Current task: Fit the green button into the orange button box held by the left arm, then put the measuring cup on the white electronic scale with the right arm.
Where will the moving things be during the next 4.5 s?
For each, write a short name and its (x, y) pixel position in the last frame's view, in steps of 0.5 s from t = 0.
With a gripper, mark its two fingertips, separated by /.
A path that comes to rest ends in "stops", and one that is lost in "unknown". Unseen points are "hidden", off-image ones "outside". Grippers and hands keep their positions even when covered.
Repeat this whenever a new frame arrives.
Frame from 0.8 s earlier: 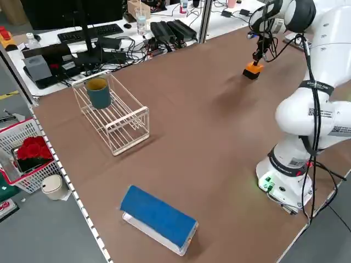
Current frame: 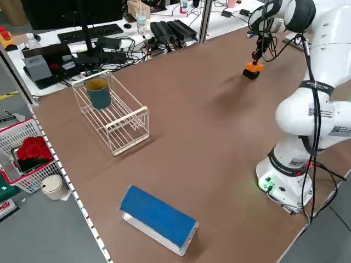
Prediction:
black robot gripper: (254, 64)/(255, 65) (254, 64)/(255, 64) (254, 64)/(255, 64) (254, 64)/(255, 64) (254, 60)/(255, 61) (251, 54)/(252, 55) (235, 37)/(237, 38) outside outside outside

